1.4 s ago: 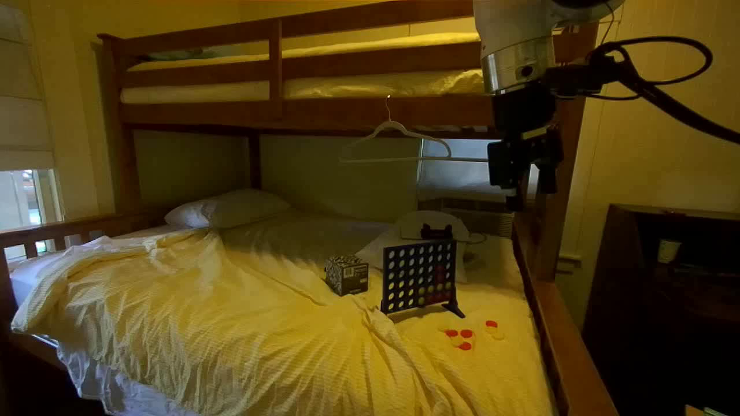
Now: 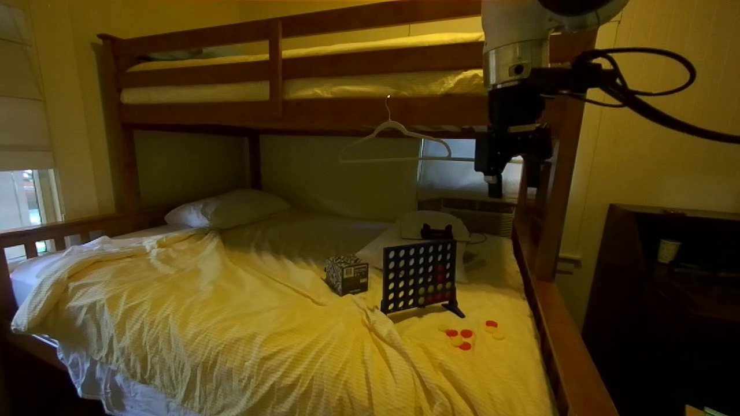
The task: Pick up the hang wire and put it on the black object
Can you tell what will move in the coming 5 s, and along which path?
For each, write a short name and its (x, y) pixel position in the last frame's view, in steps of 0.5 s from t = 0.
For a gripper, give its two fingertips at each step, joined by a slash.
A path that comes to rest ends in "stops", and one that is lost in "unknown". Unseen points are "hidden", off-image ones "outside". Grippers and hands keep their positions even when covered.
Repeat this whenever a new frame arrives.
gripper: (531, 186)/(496, 196) (485, 166)/(451, 162) (471, 159)/(439, 153) (464, 157)/(434, 147) (456, 156)/(430, 144) (457, 143)/(433, 131) (447, 158)/(422, 148) (448, 159)/(423, 150) (453, 159)/(428, 150) (452, 158)/(433, 151) (447, 156)/(440, 153)

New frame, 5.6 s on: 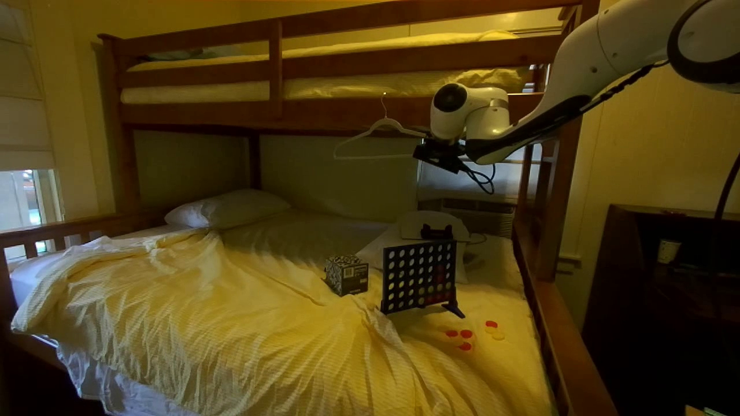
white clothes hanger: (387, 138) (385, 134) (383, 131) (382, 129) (384, 135) (385, 144) (386, 155) (386, 165) (382, 165) (377, 165) (368, 172)
gripper: (446, 154)/(441, 152) (444, 149)/(439, 146) (439, 149)/(434, 146) (438, 151)/(433, 149) (444, 157)/(439, 155) (443, 165)/(438, 162) (448, 176)/(442, 174) (453, 188)/(447, 186) (443, 181)/(438, 178) (444, 185)/(439, 182) (438, 197)/(432, 194)

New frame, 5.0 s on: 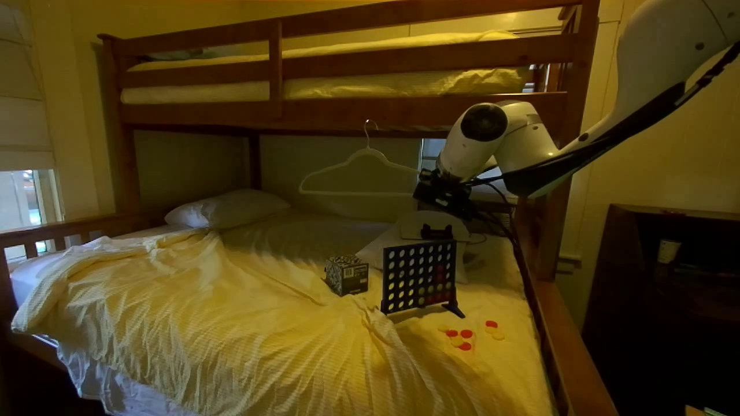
white clothes hanger: (368, 172) (345, 196) (339, 208) (342, 227) (344, 240) (342, 248) (339, 260) (338, 257) (337, 255) (329, 254) (334, 259)
gripper: (438, 197)/(432, 194) (419, 220)/(413, 218) (409, 235)/(403, 232) (408, 254)/(402, 250) (411, 270)/(405, 266) (412, 279)/(405, 275) (409, 290)/(402, 287) (408, 291)/(402, 287) (403, 294)/(397, 290) (393, 296)/(387, 291) (391, 302)/(386, 296)

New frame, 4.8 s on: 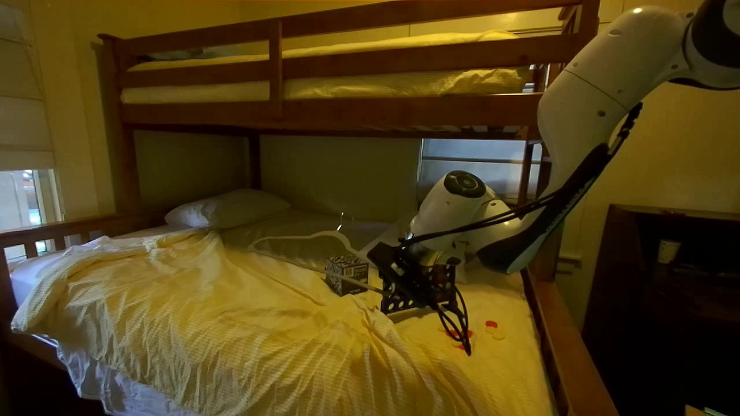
white clothes hanger: (326, 254) (346, 266) (356, 267) (350, 272) (355, 268) (362, 259) (367, 257) (371, 257) (375, 258) (379, 260) (382, 264)
gripper: (389, 299)/(384, 293) (396, 312)/(391, 307) (398, 311)/(394, 305) (394, 317)/(389, 311) (401, 316)/(397, 310) (405, 299)/(400, 292) (405, 296)/(402, 290) (403, 295)/(400, 289) (402, 301)/(399, 295) (402, 307)/(400, 300) (400, 324)/(398, 317)

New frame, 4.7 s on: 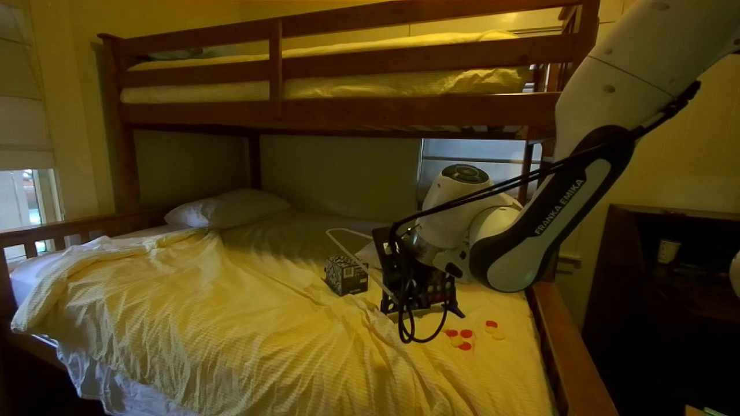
gripper: (401, 310)/(399, 304) (402, 330)/(400, 323) (409, 335)/(407, 327) (410, 322)/(408, 315) (415, 312)/(411, 304) (417, 308)/(413, 301) (417, 311)/(413, 304) (418, 315)/(414, 308) (417, 317)/(413, 310) (415, 320)/(411, 312) (414, 323)/(410, 316)

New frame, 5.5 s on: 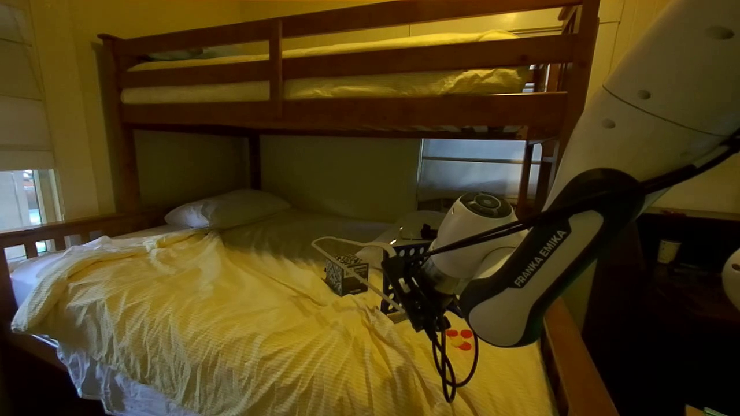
gripper: (415, 325)/(411, 318) (414, 327)/(410, 320) (411, 327)/(408, 319) (409, 327)/(405, 319) (406, 329)/(403, 322) (405, 332)/(402, 324) (404, 337)/(401, 329) (402, 340)/(399, 333) (401, 343)/(399, 335) (398, 346)/(395, 338) (396, 349)/(392, 340)

